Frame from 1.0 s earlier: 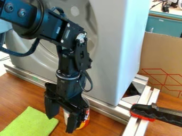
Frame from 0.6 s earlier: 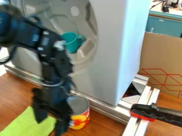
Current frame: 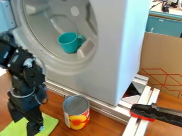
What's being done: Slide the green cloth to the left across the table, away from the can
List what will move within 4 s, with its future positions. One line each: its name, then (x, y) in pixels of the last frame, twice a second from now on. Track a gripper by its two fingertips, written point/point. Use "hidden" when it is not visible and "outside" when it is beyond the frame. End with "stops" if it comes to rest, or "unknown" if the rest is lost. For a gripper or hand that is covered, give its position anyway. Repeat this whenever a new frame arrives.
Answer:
green cloth: (28, 129) (28, 129) (28, 128) (27, 126) (19, 113) (11, 110) (7, 109) stops
black robot gripper: (16, 122)/(31, 135) (21, 123)/(36, 135) (24, 126)/(38, 135) (23, 122)/(36, 133) (15, 109)/(27, 120) (7, 107)/(19, 117) (2, 102)/(14, 112) (5, 95)/(18, 106) (19, 94)/(35, 103)

